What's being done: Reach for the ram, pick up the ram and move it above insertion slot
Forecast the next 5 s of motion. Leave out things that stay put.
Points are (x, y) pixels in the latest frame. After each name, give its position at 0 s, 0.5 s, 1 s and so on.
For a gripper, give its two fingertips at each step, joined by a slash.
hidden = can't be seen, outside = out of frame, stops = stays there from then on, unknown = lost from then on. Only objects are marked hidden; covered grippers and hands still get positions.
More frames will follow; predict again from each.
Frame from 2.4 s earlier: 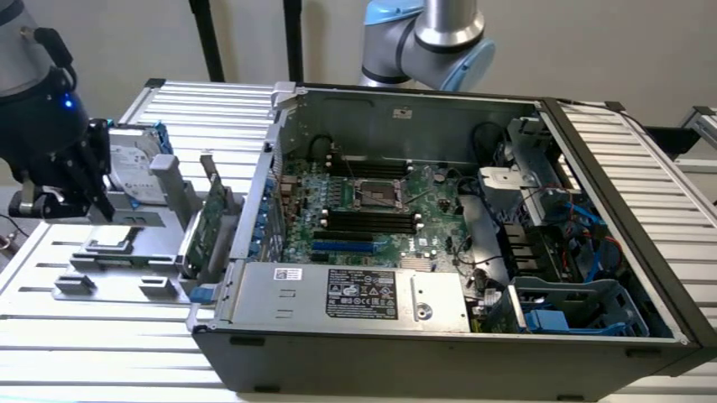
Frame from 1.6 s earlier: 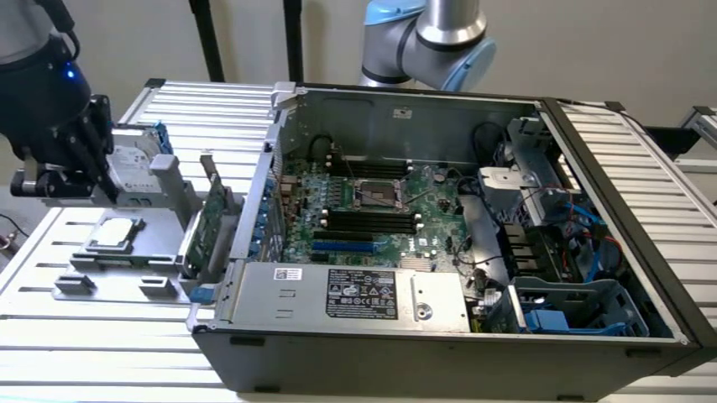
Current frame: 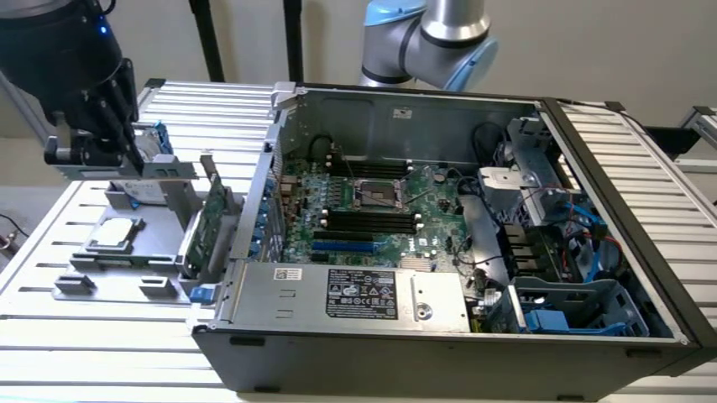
green RAM stick: (127, 171) (141, 170) (158, 169) (178, 169) (197, 167) (217, 165) (238, 162) (260, 161) (283, 161) (298, 159) (306, 156)
gripper: (138, 166)/(138, 169) (153, 164)/(152, 167) (170, 164)/(170, 167) (191, 164)/(190, 166) (211, 162)/(211, 164) (232, 159)/(231, 162) (253, 157)/(253, 159) (275, 156)/(275, 159) (297, 156)/(297, 159) (315, 156)/(315, 158) (323, 152)/(324, 154)

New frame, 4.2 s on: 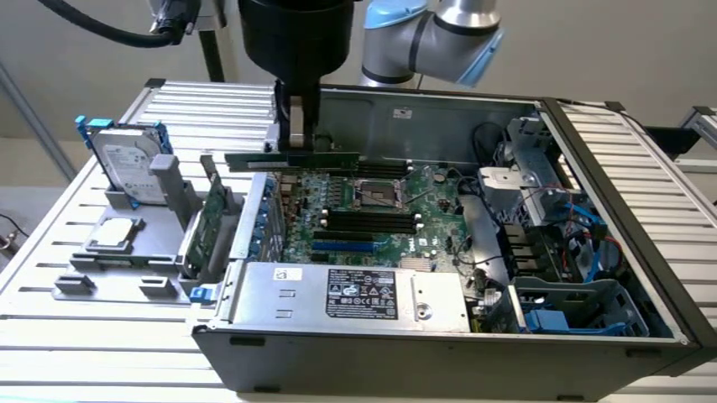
green RAM stick: (292, 161) (301, 158) (310, 155) (319, 152) (325, 149) (334, 146) (340, 146) (348, 148) (357, 150) (365, 152) (368, 154)
gripper: (306, 156)/(306, 159) (319, 154)/(319, 156) (326, 150)/(326, 152) (331, 147)/(331, 149) (335, 143)/(335, 145) (345, 141)/(345, 143) (351, 141)/(351, 143) (357, 143)/(357, 145) (367, 145)/(367, 147) (376, 148)/(376, 149) (381, 150)/(381, 152)

